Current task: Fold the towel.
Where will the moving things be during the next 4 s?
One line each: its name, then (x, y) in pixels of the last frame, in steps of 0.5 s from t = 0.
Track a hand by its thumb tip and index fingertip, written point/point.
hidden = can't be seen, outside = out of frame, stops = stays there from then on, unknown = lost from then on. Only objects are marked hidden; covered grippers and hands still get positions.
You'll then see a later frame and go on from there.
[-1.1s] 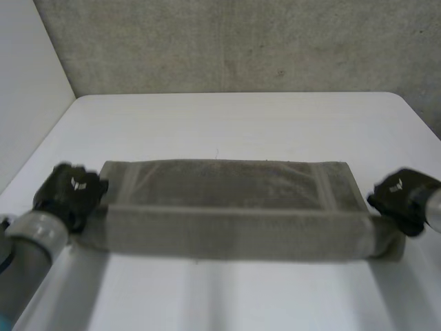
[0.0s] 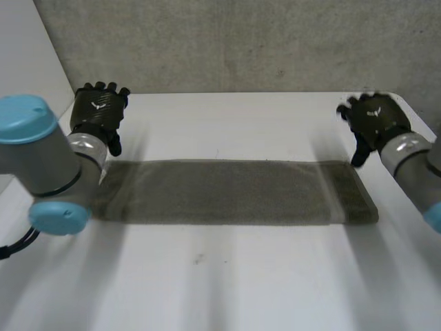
gray towel: (231, 192) (231, 192) (248, 194) (276, 200) (234, 202) (234, 202) (229, 203) (221, 206) (213, 209)
left hand: (116, 153)/(125, 90) (143, 200)/(152, 132) (144, 203)/(153, 136) (141, 198)/(150, 128) (140, 197)/(147, 126) (168, 211)/(180, 148) (181, 219)/(190, 160) (182, 224)/(185, 163) (183, 228)/(180, 167)
right hand: (356, 164)/(340, 108) (363, 227)/(348, 192) (400, 208)/(385, 181) (334, 131)/(319, 109) (169, 221)/(147, 197) (267, 226)/(254, 205) (294, 225)/(282, 199) (274, 222)/(257, 184) (254, 219)/(232, 170)

